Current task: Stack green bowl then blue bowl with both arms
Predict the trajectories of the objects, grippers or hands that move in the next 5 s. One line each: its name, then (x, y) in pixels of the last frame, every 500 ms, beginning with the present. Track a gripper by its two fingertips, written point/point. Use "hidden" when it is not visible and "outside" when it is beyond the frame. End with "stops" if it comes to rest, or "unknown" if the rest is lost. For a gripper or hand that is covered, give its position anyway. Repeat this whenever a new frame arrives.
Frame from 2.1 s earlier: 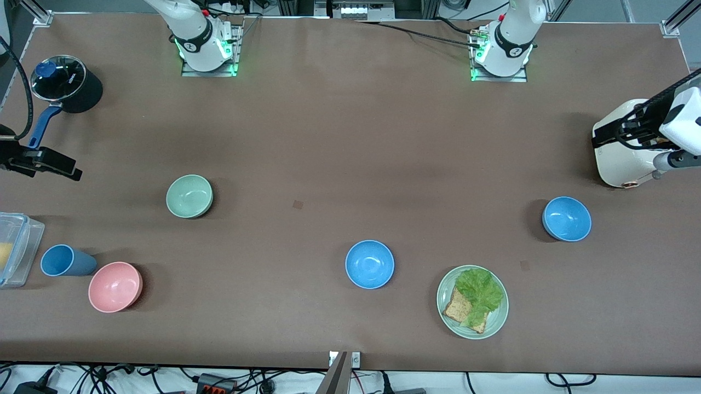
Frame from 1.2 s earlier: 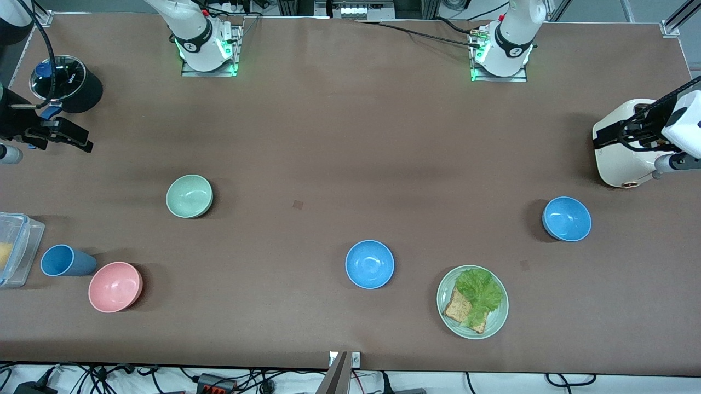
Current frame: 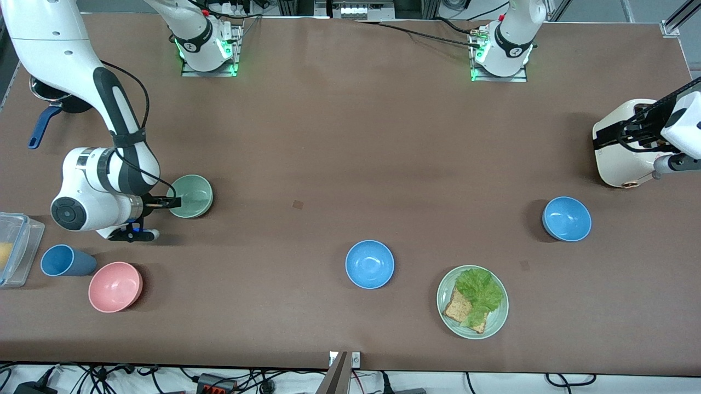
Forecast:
green bowl: (189, 196) (197, 194) (241, 185) (312, 171) (349, 166) (358, 166) stops
blue bowl: (566, 219) (566, 219) (566, 219) (566, 219) (566, 219) (564, 216) (560, 211) (512, 190) (448, 164) (386, 153) (357, 155)
robot's left gripper: (596, 145)/(637, 142) (585, 156)/(624, 153) (579, 211)/(611, 206) (575, 224)/(604, 223) (574, 223)/(600, 224) (572, 223)/(585, 224) (577, 216)/(579, 217) (550, 193)/(552, 194) (471, 162)/(473, 161) (403, 147)/(405, 147) (371, 150)/(372, 149)
robot's right gripper: (150, 199)/(177, 200) (166, 195)/(174, 195) (216, 191)/(217, 191) (293, 171)/(295, 170) (333, 166)/(334, 165) (326, 175)/(342, 175) (227, 206)/(261, 209) (126, 210)/(162, 215) (44, 196)/(87, 200) (25, 171)/(70, 175) (40, 153)/(82, 157)

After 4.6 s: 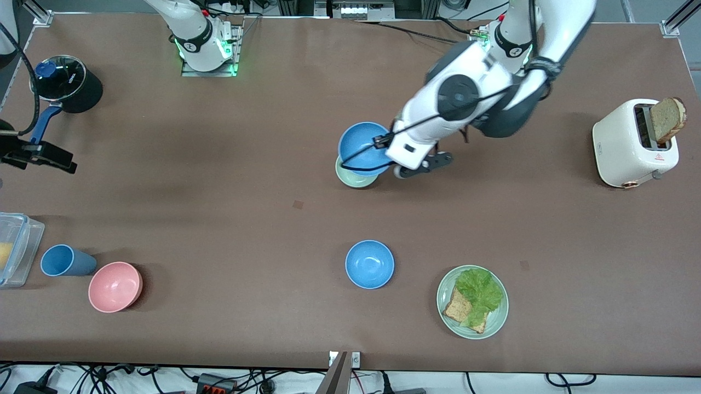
blue bowl: (365, 148) (354, 158) (351, 163) (352, 163) (356, 165) stops
robot's left gripper: (388, 144)/(389, 143) (368, 154)/(370, 153) (373, 158)/(374, 157) (371, 157)/(373, 157) (370, 160)/(377, 158) (383, 168)/(392, 164) (429, 184)/(449, 179) (489, 196)/(524, 199) (547, 202)/(584, 200) (581, 169)/(624, 164) (586, 164)/(627, 160)
robot's right gripper: (28, 165)/(73, 169) (43, 149)/(85, 153) (48, 149)/(90, 152) (49, 149)/(91, 152) (52, 149)/(94, 151) (52, 148)/(94, 151) (50, 148)/(92, 151) (53, 145)/(95, 147) stops

